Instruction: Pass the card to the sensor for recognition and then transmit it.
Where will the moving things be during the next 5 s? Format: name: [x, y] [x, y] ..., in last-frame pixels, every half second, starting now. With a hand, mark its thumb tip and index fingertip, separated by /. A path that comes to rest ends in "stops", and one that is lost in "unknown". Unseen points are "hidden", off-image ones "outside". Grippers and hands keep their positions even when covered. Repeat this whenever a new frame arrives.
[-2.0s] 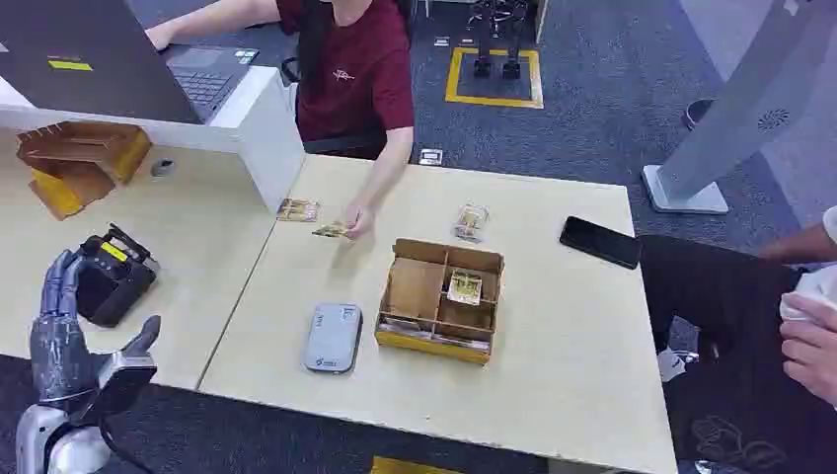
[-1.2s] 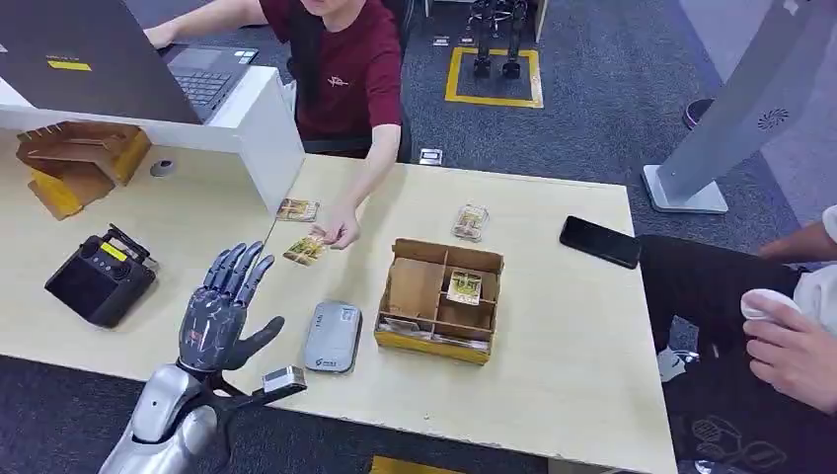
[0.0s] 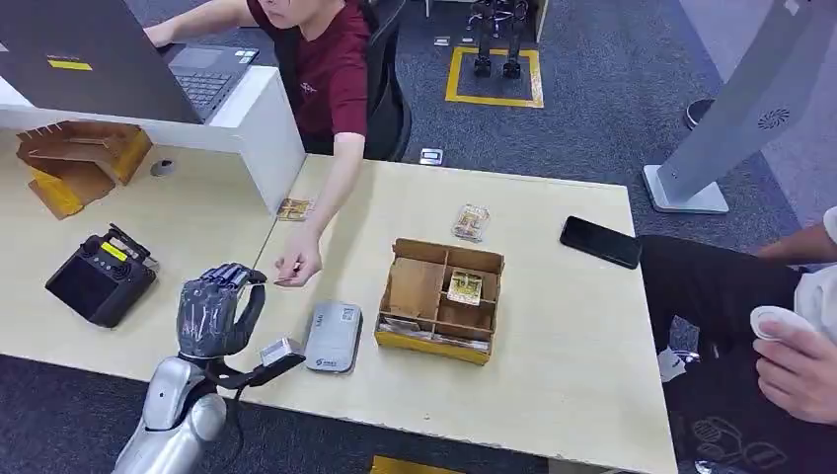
yellow printed card: [267, 282] [269, 282] [285, 314] [306, 327] [321, 331] [331, 331] [333, 324] [335, 314] [209, 155] [196, 152] [270, 176]
white handheld device: [782, 326] [800, 330] [819, 317] [794, 319] [772, 323] [749, 328] [759, 320] [820, 278] [710, 276] [709, 274] hidden
five-fingered robot hand: [260, 287]/[264, 276] [259, 283]/[262, 274] [275, 313]/[272, 300] [299, 329]/[298, 312] [317, 333]/[313, 313] [330, 335]/[325, 314] [331, 331]/[327, 311] [320, 323]/[322, 301] [195, 158]/[179, 149] [192, 156]/[178, 143] [233, 176]/[175, 136]
middle human hand: [280, 276]/[276, 267] [277, 238]/[281, 245] [279, 210]/[281, 217] [277, 204]/[286, 212] [279, 203]/[287, 210] [280, 202]/[288, 210] [280, 202]/[288, 212] [280, 202]/[288, 212] [273, 192]/[279, 202] [213, 152]/[213, 144] [273, 178]/[275, 181]
human hand on the right: [803, 325]/[760, 326] [810, 319]/[762, 326] [827, 312]/[789, 314] [800, 310]/[758, 317] [778, 312]/[739, 321] [753, 316]/[719, 327] [763, 310]/[733, 321] [827, 278]/[799, 282] [705, 255]/[679, 279] [708, 257]/[677, 275] outside

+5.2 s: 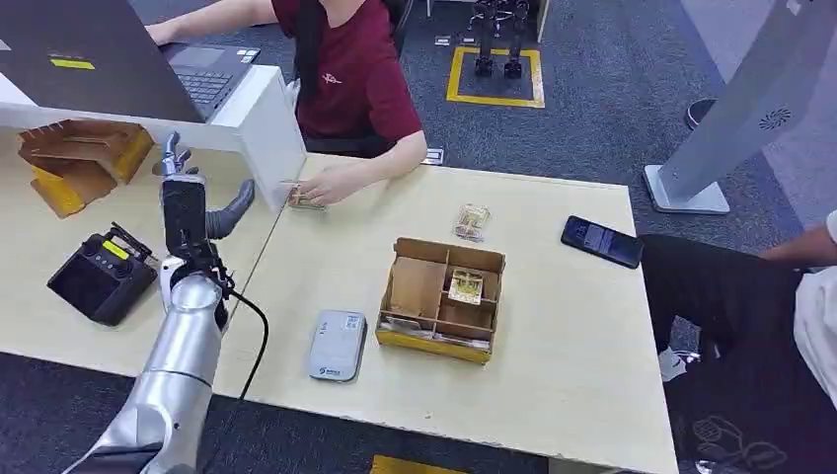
white handheld device: hidden hidden hidden hidden [747, 287] [739, 287] [736, 286] [741, 282] [738, 279] [726, 281] [717, 281]
five-fingered robot hand: [250, 185]/[174, 134] [347, 364]/[348, 285] [367, 366]/[367, 292] [387, 368]/[386, 298] [407, 369]/[405, 304] [396, 359]/[396, 295] [389, 350]/[390, 288] [399, 358]/[406, 297] [414, 373]/[426, 312] [408, 370]/[417, 307] [404, 366]/[409, 302]
human hand on the right: outside outside outside outside [756, 283]/[723, 280] [751, 284]/[718, 280] [750, 284]/[717, 279] [754, 281]/[720, 274] [751, 278]/[716, 272] [738, 279]/[705, 274] [729, 280]/[697, 276]

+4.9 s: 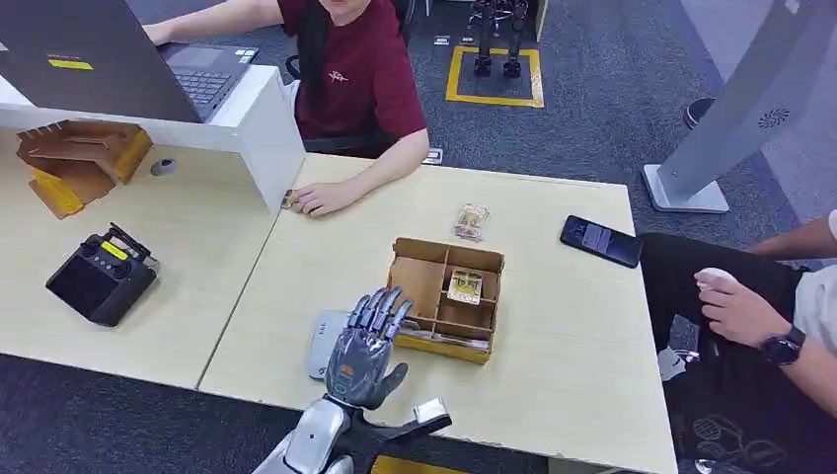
yellow printed card: [402, 325] [401, 330] [400, 335] [399, 340] [399, 338] [399, 338] [399, 338] [402, 340] [406, 343] stops
white handheld device: [717, 282] [721, 279] [725, 277] [728, 275] [730, 274] [730, 275] [734, 274] [735, 272] [737, 271] [739, 272] [768, 259]
five-fingered robot hand: [404, 367]/[409, 302] [404, 365]/[408, 301] [404, 364]/[408, 299] [404, 363]/[407, 297] [402, 348]/[404, 334] [407, 360]/[409, 306] [405, 364]/[404, 297] [408, 357]/[406, 314] [411, 350]/[409, 331] stops
middle human hand: [292, 195]/[292, 207] [326, 216]/[331, 225] [360, 236]/[370, 243] [394, 257]/[409, 261] [385, 264]/[404, 255] [386, 266]/[402, 254] [385, 266]/[400, 254] [387, 262]/[403, 261] [389, 259]/[405, 268] [390, 257]/[407, 261] [390, 255]/[407, 259]
human hand on the right: [728, 280]/[696, 276] [732, 278]/[700, 275] [736, 277]/[704, 274] [740, 275]/[708, 272] [741, 274]/[708, 270] [741, 274]/[708, 270] [745, 274]/[713, 271] [748, 273]/[715, 271] [750, 272]/[716, 271] [752, 274]/[718, 271] [781, 262]/[745, 258]

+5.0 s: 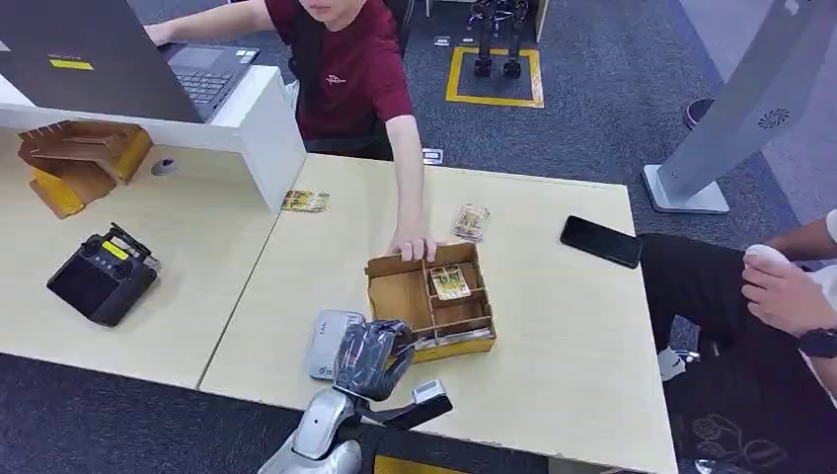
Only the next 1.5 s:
yellow printed card: [409, 344] [407, 330] [380, 303] [358, 282]
white handheld device: [768, 259] [798, 253] [760, 261] [730, 267]
five-fingered robot hand: [411, 348]/[409, 335] [407, 344]/[405, 322] [381, 317]/[380, 295] [360, 296]/[360, 274]
middle human hand: [390, 255]/[407, 259] [371, 255]/[407, 258] [365, 249]/[391, 260] [360, 244]/[379, 262]
human hand on the right: [781, 262]/[745, 258] [808, 257]/[773, 250] [773, 263]/[737, 260] [745, 268]/[709, 268]

